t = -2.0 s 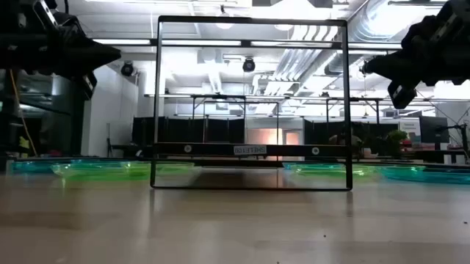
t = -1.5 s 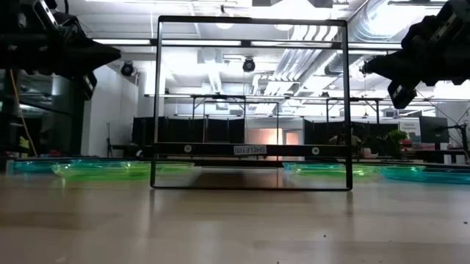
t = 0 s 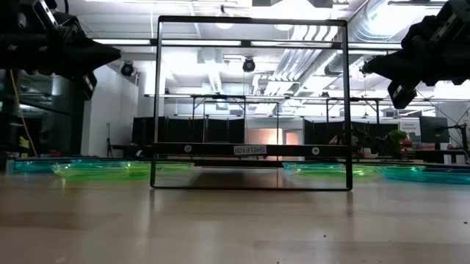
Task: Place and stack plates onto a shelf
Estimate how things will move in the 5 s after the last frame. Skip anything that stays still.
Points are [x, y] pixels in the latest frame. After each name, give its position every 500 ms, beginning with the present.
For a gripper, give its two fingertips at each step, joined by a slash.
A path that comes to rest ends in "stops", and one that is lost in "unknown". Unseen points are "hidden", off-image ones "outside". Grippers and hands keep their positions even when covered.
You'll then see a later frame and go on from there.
robot's left gripper: [121, 56]/[121, 56] [121, 56]/[121, 56] [121, 56]/[121, 56] [121, 56]/[121, 56] [121, 56]/[121, 56] [121, 56]/[121, 56] [127, 65]/[127, 65] [138, 68]/[139, 64] [168, 82]/[171, 76] stops
robot's right gripper: [370, 67]/[370, 67] [370, 67]/[370, 67] [370, 67]/[370, 67] [370, 67]/[370, 67] [369, 66]/[369, 66] [359, 13]/[359, 13] [352, 104]/[357, 106] [348, 120]/[358, 124] [358, 136]/[368, 139] [363, 165]/[374, 167] [359, 172]/[369, 173]

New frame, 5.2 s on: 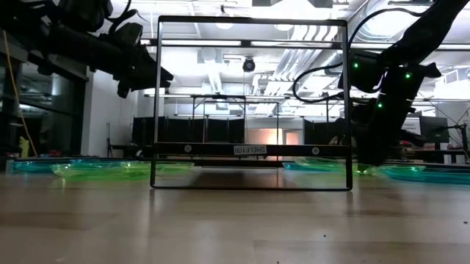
robot's right gripper: [362, 172]/[366, 172] [361, 166]/[361, 166] [367, 148]/[367, 148] [364, 132]/[364, 132] [383, 156]/[390, 157] [371, 165]/[385, 169] [360, 159]/[373, 166] [351, 171]/[364, 178] [359, 174]/[359, 174] [366, 154]/[366, 154] [368, 145]/[368, 145]

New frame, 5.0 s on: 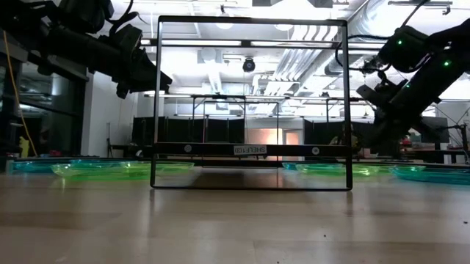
robot's right gripper: [368, 145]/[368, 145] [368, 160]/[379, 166] [355, 168]/[370, 175] [365, 178]/[366, 178] [362, 155]/[362, 155] [365, 150]/[365, 150] [367, 154]/[378, 161] [359, 170]/[376, 178] [348, 174]/[364, 180] [353, 177]/[363, 180] [358, 176]/[358, 176]

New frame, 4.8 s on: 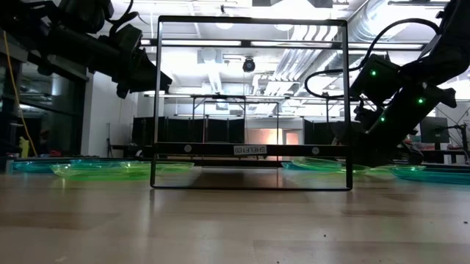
translucent green plate: [330, 166] [333, 169] [332, 156] [315, 127] [286, 129] [249, 137] [243, 145] [239, 146] stops
robot's left gripper: [168, 88]/[171, 83] [168, 88]/[171, 83] [168, 87]/[171, 83] [169, 85]/[172, 80] [172, 78]/[174, 72] stops
robot's right gripper: [359, 178]/[360, 179] [359, 166]/[359, 166] [352, 141]/[352, 141] [342, 113]/[342, 113] [314, 125]/[314, 125] [274, 133]/[274, 133] [268, 137]/[268, 137] [263, 129]/[268, 132] [254, 129]/[254, 130] [240, 134]/[240, 134] [248, 142]/[248, 142]

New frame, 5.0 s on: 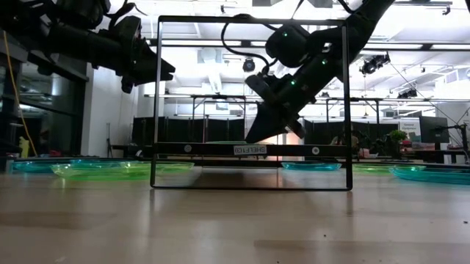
translucent teal plate: [105, 164] [105, 164] [105, 164] [105, 164] [105, 164] [105, 164] [105, 164] [105, 164] [105, 162] [138, 135] [179, 101]
robot's left gripper: [172, 77]/[174, 71] [172, 77]/[174, 71] [169, 86]/[171, 81] [150, 100]/[155, 99] [125, 147]/[131, 150] [118, 151]/[124, 154] [112, 159]/[117, 162] [110, 162]/[115, 166] [112, 164]/[112, 165] [124, 141]/[124, 141] [175, 87]/[175, 87]
robot's right gripper: [248, 142]/[248, 142] [250, 142]/[250, 142] [267, 99]/[267, 99] [298, 100]/[298, 100] [295, 96]/[295, 96] [295, 96]/[295, 96] [295, 98]/[295, 98] [293, 103]/[293, 103] stops

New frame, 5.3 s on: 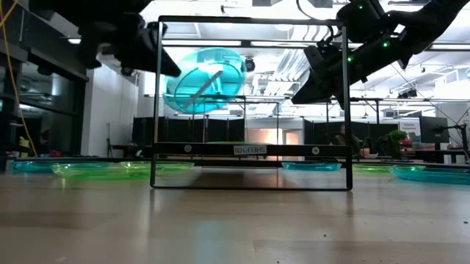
translucent teal plate: [204, 81] [220, 110] [229, 129] [230, 136] [230, 142] stops
robot's left gripper: [179, 75]/[179, 75] [191, 115]/[191, 115] [203, 101]/[201, 103] [203, 93]/[199, 100] [184, 122]/[184, 123] [178, 135]/[178, 135] [180, 139]/[180, 139] [185, 135]/[185, 135] [190, 130]/[190, 130] [178, 139]/[178, 139] [186, 139]/[186, 139]

